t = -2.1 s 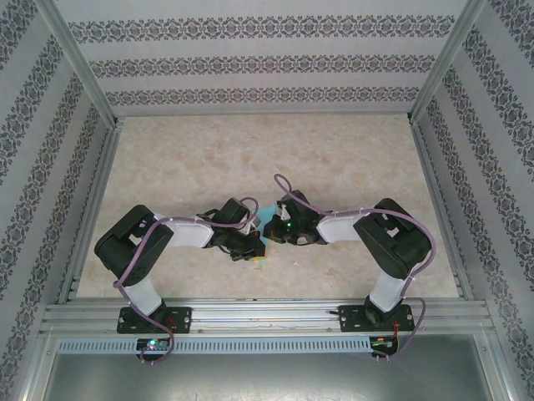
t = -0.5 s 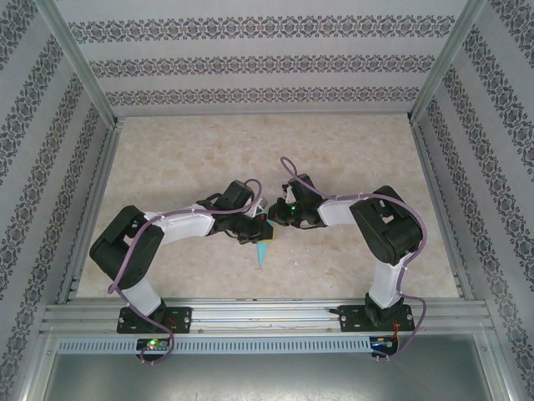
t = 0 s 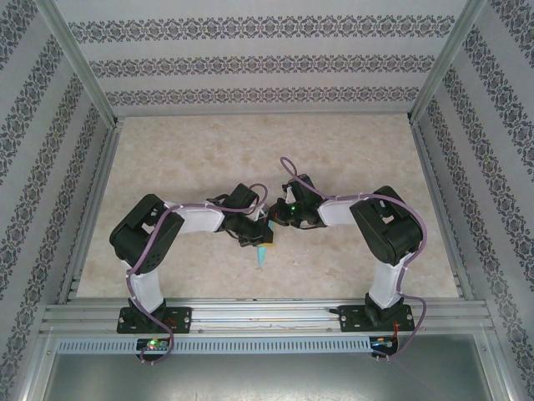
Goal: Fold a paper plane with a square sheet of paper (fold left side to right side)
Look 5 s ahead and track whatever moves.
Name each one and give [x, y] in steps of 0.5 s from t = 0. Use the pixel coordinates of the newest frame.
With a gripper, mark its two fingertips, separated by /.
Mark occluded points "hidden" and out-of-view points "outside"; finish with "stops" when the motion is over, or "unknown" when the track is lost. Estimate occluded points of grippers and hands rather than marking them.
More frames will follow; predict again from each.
robot's left gripper: [273, 243]/[273, 243] [270, 250]/[270, 250] [266, 259]/[266, 259] [263, 265]/[263, 265] [262, 270]/[262, 270] [259, 269]/[259, 269] [247, 236]/[253, 237] [217, 209]/[239, 213] [195, 200]/[222, 200] [188, 199]/[216, 199] [179, 201]/[209, 201]
robot's right gripper: [269, 218]/[269, 218] [269, 218]/[270, 219] [270, 219]/[270, 219] [270, 220]/[271, 220] [271, 220]/[271, 221] [271, 220]/[271, 220] [273, 219]/[273, 219] [274, 208]/[279, 209] [276, 205]/[301, 204] [277, 214]/[308, 209] [259, 220]/[287, 214]

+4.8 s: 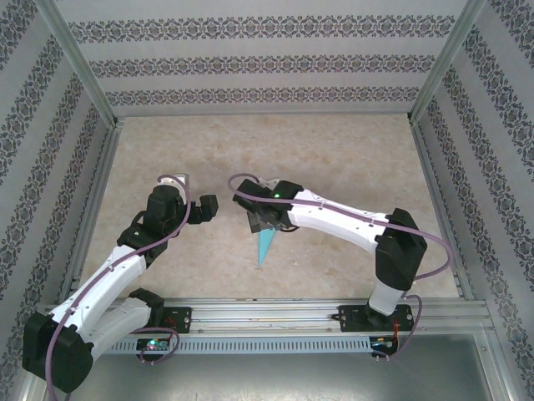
light blue folded paper: [267, 229] [267, 229] [267, 229] [267, 229] [269, 227] [271, 222] [264, 208] [249, 202] [252, 209] [256, 217] [257, 220]
robot's left gripper: [183, 199]/[212, 199] [177, 205]/[207, 205] [177, 205]/[207, 205] [178, 205]/[208, 205] [178, 205]/[208, 205] [178, 206]/[208, 205] [189, 205]/[215, 200] [187, 200]/[212, 193] [193, 200]/[217, 193] [208, 205]/[226, 198] [216, 215]/[233, 208]
robot's right gripper: [263, 220]/[293, 213] [257, 224]/[282, 218] [257, 227]/[278, 222] [262, 232]/[277, 229] [268, 231]/[275, 230] [277, 219]/[278, 219] [285, 195]/[285, 195] [254, 200]/[254, 200] [260, 215]/[260, 215] [264, 219]/[266, 219] [267, 219]/[276, 221]

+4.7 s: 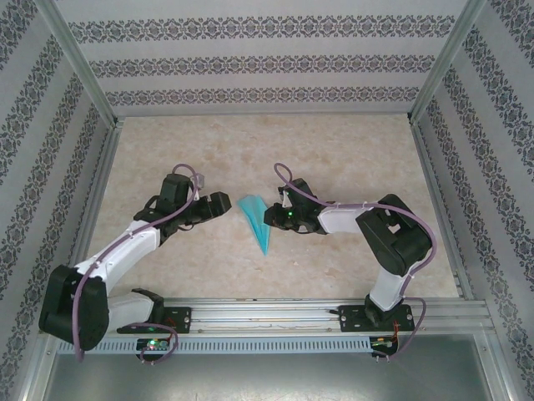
light blue folded paper: [257, 220] [257, 220] [257, 220] [257, 220] [257, 220] [257, 220] [257, 221] [258, 222] [261, 222] [271, 191] [276, 175]
robot's left gripper: [212, 210]/[229, 203] [215, 214]/[232, 207] [206, 209]/[225, 204] [205, 210]/[224, 205] [205, 211]/[225, 205] [206, 211]/[225, 206] [205, 211]/[225, 205] [205, 211]/[224, 205] [205, 211]/[224, 205] [198, 210]/[219, 205] [194, 211]/[217, 206]
robot's right gripper: [265, 220]/[268, 221] [271, 216]/[283, 217] [256, 225]/[273, 223] [254, 227]/[269, 224] [255, 228]/[268, 226] [257, 231]/[266, 229] [256, 234]/[263, 233] [257, 236]/[263, 236] [260, 237]/[261, 237] [273, 202]/[274, 202] [277, 186]/[278, 186]

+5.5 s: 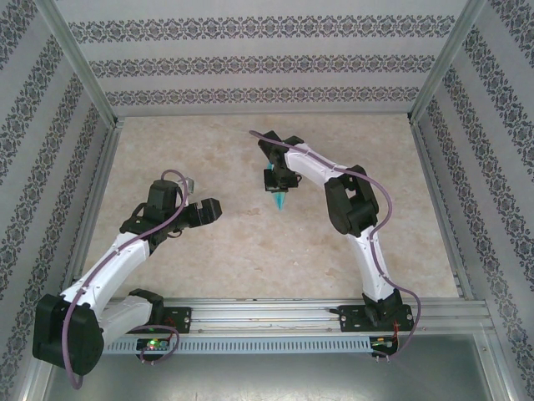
robot's left gripper: [197, 213]/[219, 208] [198, 214]/[219, 209] [197, 215]/[219, 210] [196, 214]/[218, 209] [195, 213]/[218, 208] [190, 211]/[214, 205] [185, 207]/[210, 201] [172, 204]/[199, 196] [162, 193]/[190, 185] [158, 191]/[187, 184] [157, 191]/[185, 184]
robot's right gripper: [278, 192]/[279, 192] [276, 193]/[281, 193] [274, 193]/[284, 193] [275, 191]/[285, 191] [275, 190]/[286, 190] [271, 188]/[286, 187] [273, 188]/[302, 186] [295, 188]/[325, 186] [348, 196]/[381, 200] [365, 206]/[396, 212] [353, 194]/[382, 197]

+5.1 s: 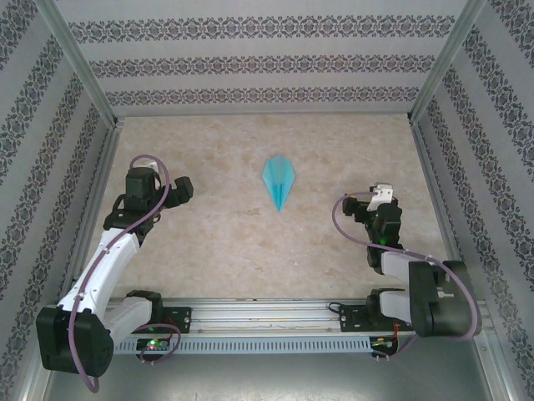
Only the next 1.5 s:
robot's left gripper: [157, 191]/[185, 184] [152, 187]/[182, 179] [150, 195]/[179, 187] [146, 200]/[176, 196]
robot's right gripper: [352, 193]/[380, 195] [349, 186]/[376, 188] stops

